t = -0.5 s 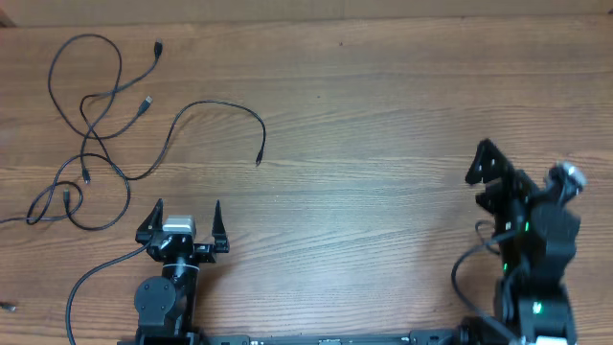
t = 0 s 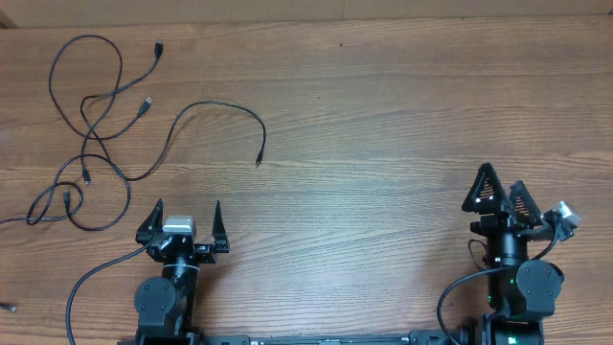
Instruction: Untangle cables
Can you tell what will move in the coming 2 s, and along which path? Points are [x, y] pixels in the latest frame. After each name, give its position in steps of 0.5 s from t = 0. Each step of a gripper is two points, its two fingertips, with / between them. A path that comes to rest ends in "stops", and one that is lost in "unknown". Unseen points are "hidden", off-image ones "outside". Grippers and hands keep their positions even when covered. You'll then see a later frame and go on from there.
robot's right gripper: [486, 167]/[515, 184] [484, 178]/[513, 189] [452, 187]/[493, 194] [445, 191]/[497, 190] [444, 191]/[497, 190]

